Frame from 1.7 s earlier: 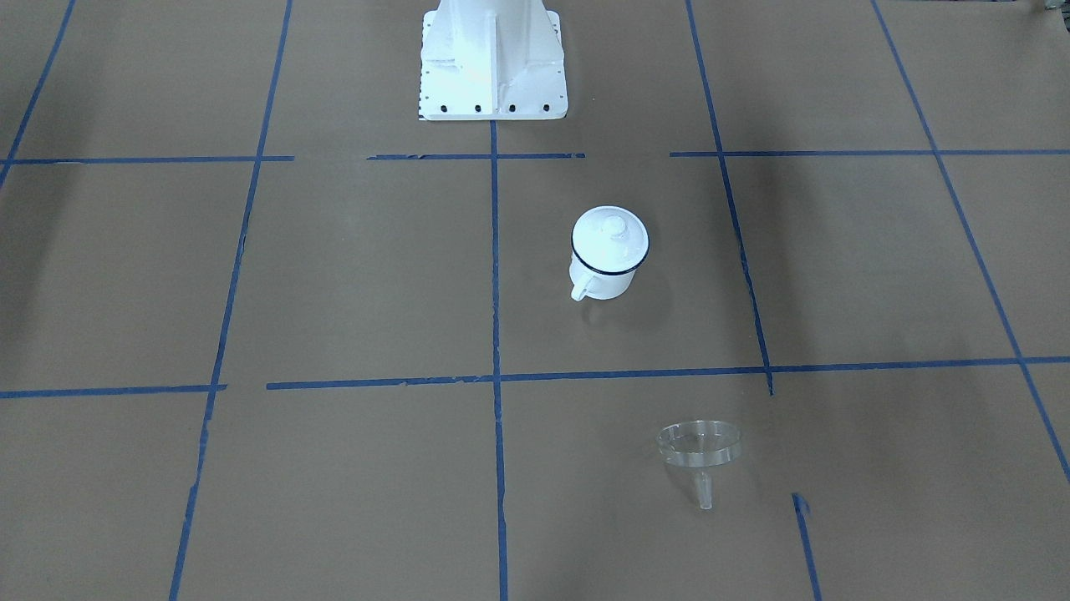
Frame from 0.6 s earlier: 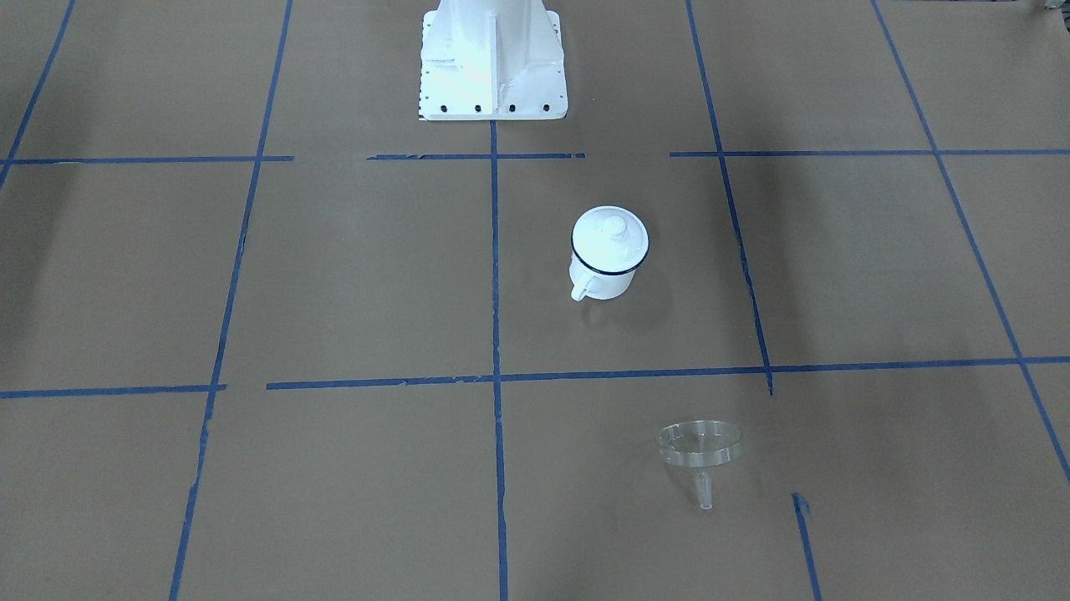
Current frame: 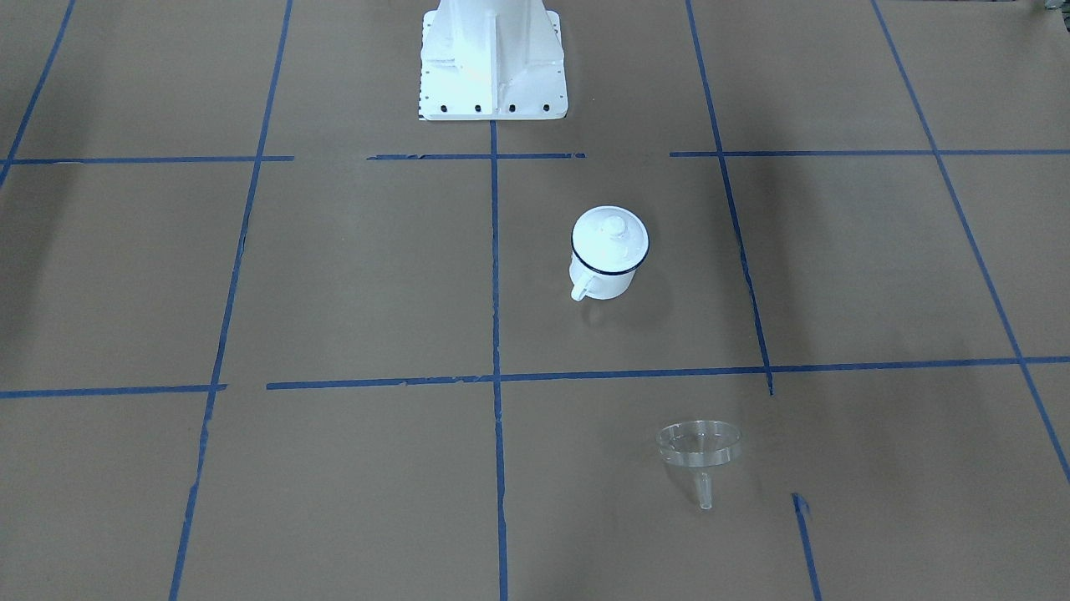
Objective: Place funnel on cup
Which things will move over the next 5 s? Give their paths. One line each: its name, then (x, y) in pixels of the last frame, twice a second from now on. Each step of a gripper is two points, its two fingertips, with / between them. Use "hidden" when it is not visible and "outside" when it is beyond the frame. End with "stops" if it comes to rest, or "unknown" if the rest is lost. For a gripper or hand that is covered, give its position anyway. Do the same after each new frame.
robot's left gripper: outside outside (1058, 199)/(987, 196) (866, 211)/(794, 206) (780, 209)/(708, 203) (692, 205)/(626, 206) (664, 224)/(602, 227) (649, 225)/(594, 226) (637, 230)/(597, 230) (631, 230)/(599, 230) (625, 226)/(602, 226)

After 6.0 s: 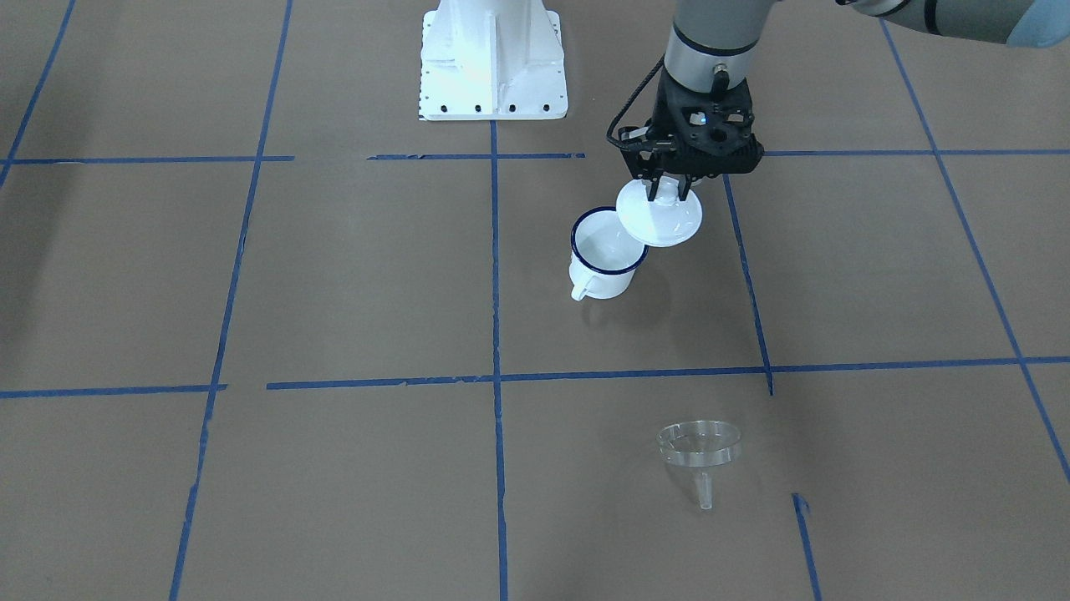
white round lid: (659, 212) (681, 229) (704, 245) (718, 262) (720, 274) stops
robot's left gripper: (685, 197)/(658, 197) (732, 206)/(706, 205) (734, 238)/(711, 237) (735, 259)/(713, 259) (736, 268)/(714, 268) (749, 266)/(697, 265) (736, 258)/(676, 257) (717, 288)/(667, 305) (710, 362)/(678, 393) (701, 405)/(679, 442) (705, 428)/(687, 465)

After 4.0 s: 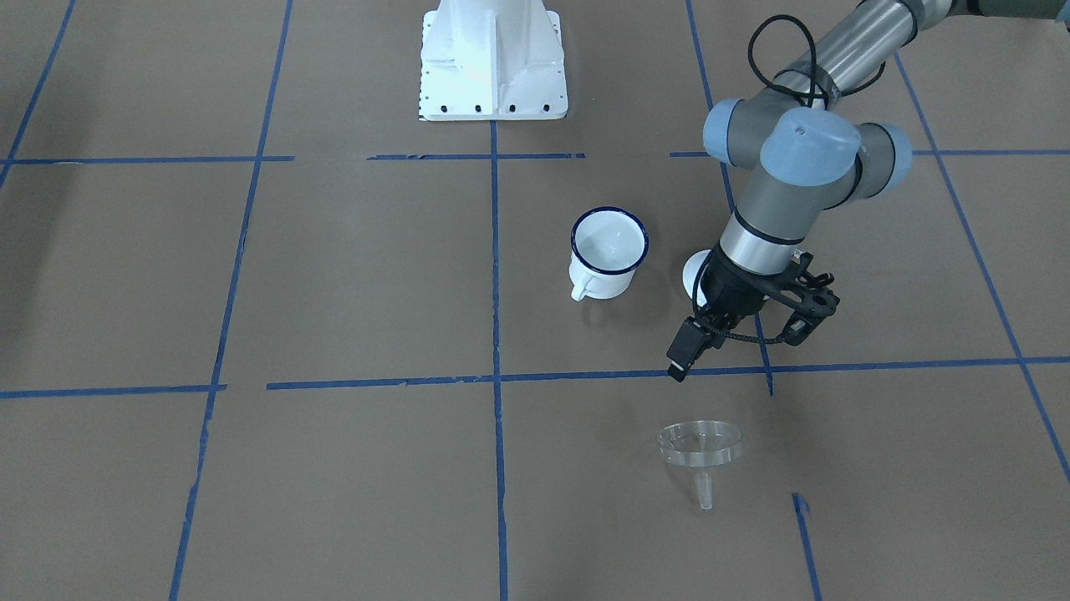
clear funnel: (701, 456) (701, 456) (701, 456) (701, 456) (700, 452) (701, 437) (710, 388) (718, 339) (723, 292) (707, 254) (680, 230)
robot's left gripper: (710, 367)/(679, 399) (701, 408)/(680, 445) (705, 429)/(687, 465) (698, 440)/(687, 464) (691, 452)/(688, 456) (683, 449)/(683, 450) (683, 429)/(682, 430) (692, 357)/(691, 359) (695, 283)/(694, 284) (674, 243)/(672, 243) (634, 203)/(631, 204)

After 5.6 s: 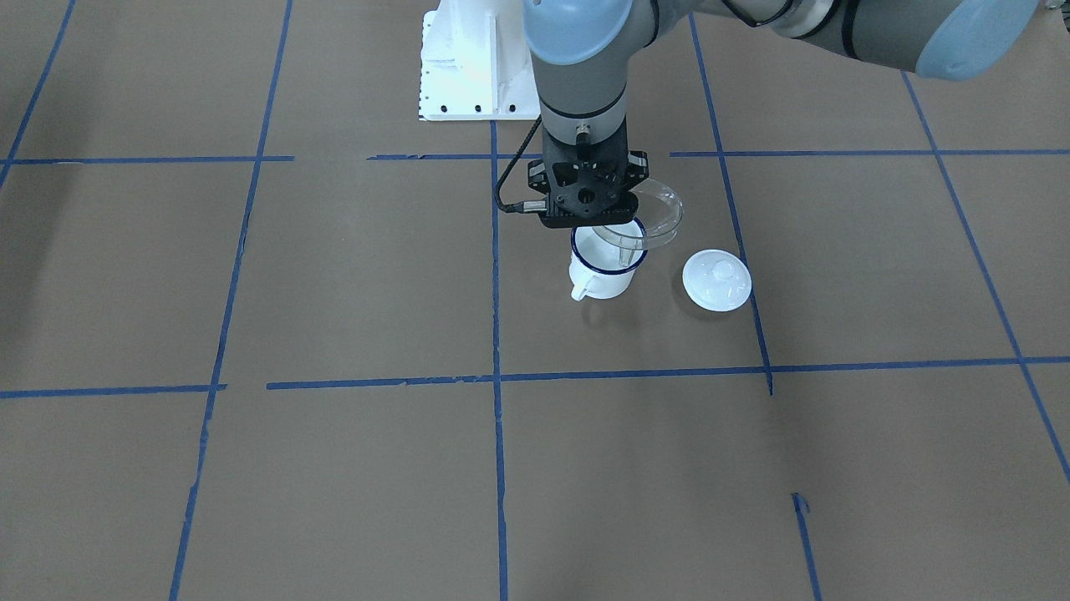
clear funnel: (637, 217) (627, 212) (617, 207) (613, 212) (609, 218) (610, 225) (611, 232) stops
robot's left gripper: (592, 209)/(590, 209) (582, 216)/(580, 216) (575, 200)/(573, 200) (576, 201)/(573, 201) (575, 205)/(572, 205) (591, 201)/(552, 200) (604, 178)/(539, 173) (646, 169)/(573, 161) (810, 241)/(727, 232) (1040, 280)/(949, 266) outside

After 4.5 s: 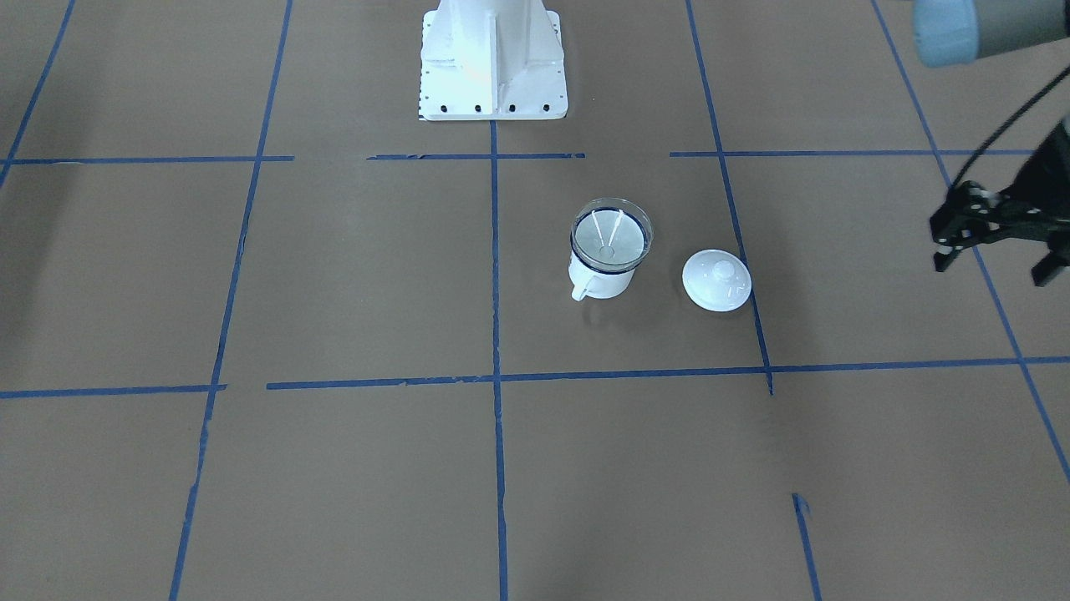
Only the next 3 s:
robot's left gripper: (1024, 279)/(933, 266) outside outside outside outside outside outside

